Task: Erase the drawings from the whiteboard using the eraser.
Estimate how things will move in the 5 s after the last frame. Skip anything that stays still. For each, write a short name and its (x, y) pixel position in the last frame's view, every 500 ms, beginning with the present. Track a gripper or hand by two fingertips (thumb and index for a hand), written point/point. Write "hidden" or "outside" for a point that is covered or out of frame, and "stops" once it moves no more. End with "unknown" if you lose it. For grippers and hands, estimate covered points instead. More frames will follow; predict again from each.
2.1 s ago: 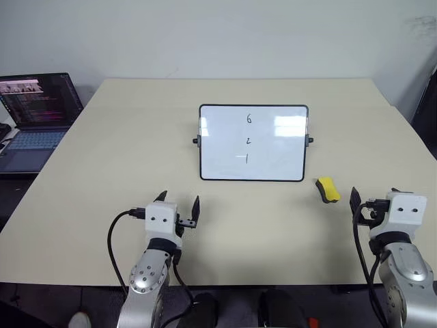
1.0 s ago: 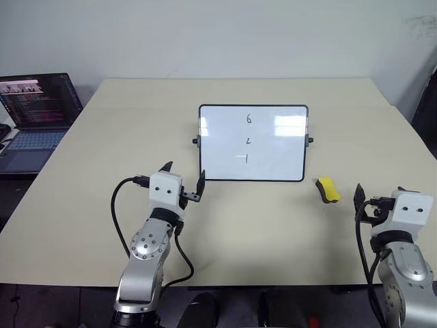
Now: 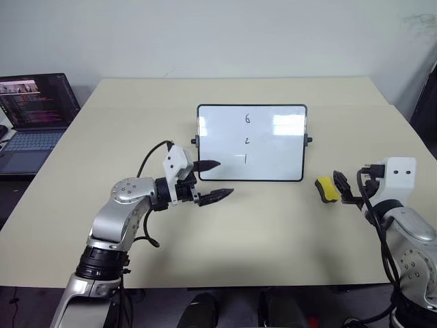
yellow and black eraser: (328, 190) (325, 189) (324, 189) (323, 189) (323, 189) (323, 189) (323, 189) (323, 188) (322, 183) (324, 174) (314, 128)
left gripper: (221, 163)/(234, 190) (225, 182)/(229, 214) (224, 180)/(227, 212) (224, 175)/(229, 206) (224, 173)/(229, 204) (223, 171)/(228, 202) (222, 170)/(228, 201) (221, 169)/(227, 200) (221, 168)/(227, 199) (221, 166)/(228, 197) (216, 155)/(231, 181)
right gripper: (335, 171)/(372, 167) (315, 178)/(349, 162) (320, 180)/(353, 164) (318, 180)/(350, 166) (313, 179)/(343, 169) (309, 180)/(340, 172) (307, 180)/(338, 173) (307, 181)/(334, 175) (313, 177)/(329, 174) (315, 168)/(330, 165) (306, 124)/(321, 120)

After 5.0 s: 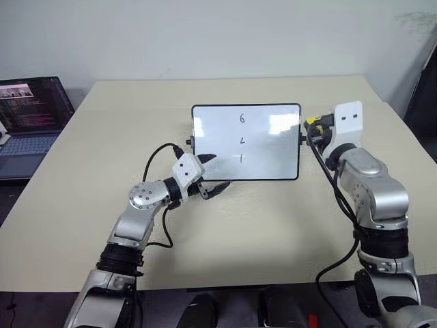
yellow and black eraser: (316, 130) (291, 100) (280, 91) (274, 89) (262, 101) (249, 114) (246, 112) (247, 112) (244, 119) (247, 124) (255, 124)
left gripper: (216, 156)/(231, 182) (210, 149)/(232, 168) (206, 140)/(230, 159) (210, 140)/(234, 158) (212, 140)/(236, 159) (212, 140)/(236, 158) (212, 139)/(236, 157) (211, 139)/(236, 157) (211, 138)/(236, 157) (213, 137)/(237, 156) (215, 135)/(240, 154)
right gripper: (308, 126)/(322, 122) (282, 99)/(297, 94) (271, 91)/(286, 86) (266, 90)/(280, 84) (253, 103)/(267, 96) (242, 117)/(254, 109) (239, 115)/(251, 106) (240, 115)/(252, 106) (237, 122)/(250, 113) (240, 126)/(252, 117) (248, 126)/(261, 118)

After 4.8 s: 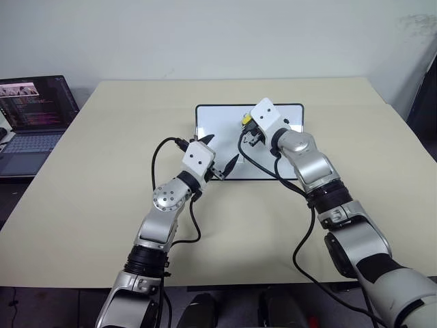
yellow and black eraser: (253, 124) (259, 124) (245, 119) (239, 123) (248, 121) (253, 122) (251, 123) (241, 124) (237, 123) (245, 123) (255, 123)
left gripper: (214, 135)/(239, 154) (216, 135)/(241, 154) (219, 136)/(243, 155) (219, 136)/(244, 155) (222, 134)/(247, 153) (225, 134)/(250, 153) stops
right gripper: (247, 126)/(259, 118) (252, 126)/(264, 118) (238, 122)/(251, 114) (232, 125)/(245, 117) (241, 124)/(254, 115) (246, 124)/(258, 115) (244, 125)/(256, 116) (234, 126)/(246, 117) (230, 125)/(242, 116) (239, 125)/(251, 116) (249, 125)/(261, 116)

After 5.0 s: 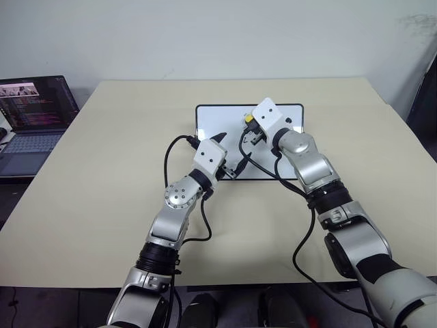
yellow and black eraser: (255, 123) (249, 122) (239, 119) (237, 119) (247, 121) (257, 123) (267, 127) (273, 129) (272, 128) (271, 127) (267, 128)
left gripper: (226, 133)/(251, 152) (226, 133)/(251, 152) (226, 133)/(251, 152) (223, 135)/(248, 154) (225, 134)/(249, 153) (226, 133)/(251, 153) (223, 141)/(248, 161) (218, 152)/(242, 172) (214, 155)/(238, 173) (210, 157)/(234, 175) (207, 159)/(231, 176)
right gripper: (249, 125)/(261, 116) (242, 124)/(255, 115) (232, 121)/(244, 112) (230, 120)/(242, 111) (240, 123)/(253, 114) (251, 125)/(263, 116) (259, 128)/(272, 119) (266, 129)/(278, 121) (264, 128)/(277, 120) (263, 128)/(276, 119) (259, 129)/(272, 120)
human hand: outside outside outside outside outside (414, 165)/(358, 152) (425, 211)/(395, 201) outside outside outside outside

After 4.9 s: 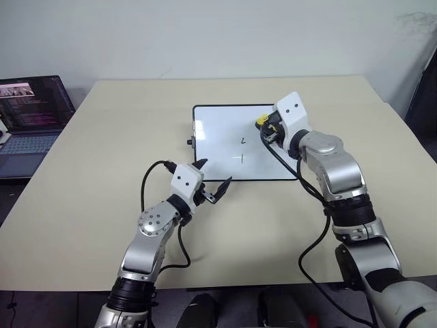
yellow and black eraser: (268, 127) (260, 131) (252, 134) (248, 140) (246, 145) hidden hidden (247, 146) (236, 145) (235, 144) (229, 141)
left gripper: (208, 159)/(231, 176) (207, 160)/(231, 177) (206, 160)/(230, 178) (205, 161)/(229, 178) (204, 161)/(229, 179) (206, 160)/(230, 178) (206, 158)/(231, 176) (196, 163)/(220, 181) (177, 170)/(198, 189) (166, 163)/(185, 184) (166, 157)/(185, 179)
right gripper: (260, 128)/(273, 120) (253, 132)/(265, 123) (245, 135)/(258, 126) (241, 141)/(254, 133) (245, 148)/(257, 139) (258, 150)/(270, 141) (252, 149)/(264, 140) (240, 148)/(253, 139) (229, 147)/(241, 138) (228, 146)/(240, 137) (223, 143)/(235, 134)

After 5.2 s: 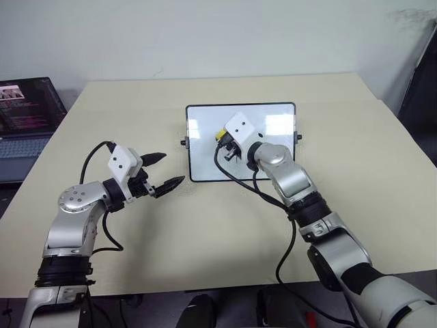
yellow and black eraser: (227, 140) (247, 143) (264, 147) (281, 159) (284, 169) (266, 154) (258, 149) (255, 148) (254, 159) (254, 169) (258, 173)
left gripper: (167, 154)/(185, 176) (169, 154)/(187, 176) (171, 154)/(189, 176) (172, 153)/(190, 176) (177, 152)/(194, 175) (179, 151)/(195, 175) (179, 153)/(195, 177) (177, 156)/(194, 179) (175, 157)/(192, 180) stops
right gripper: (221, 142)/(233, 133) (240, 145)/(252, 137) (257, 149)/(269, 141) (273, 157)/(287, 150) (276, 166)/(290, 159) (258, 154)/(272, 146) (250, 150)/(263, 142) (248, 151)/(260, 142) (248, 162)/(260, 153) (248, 173)/(260, 164) (252, 176)/(264, 167)

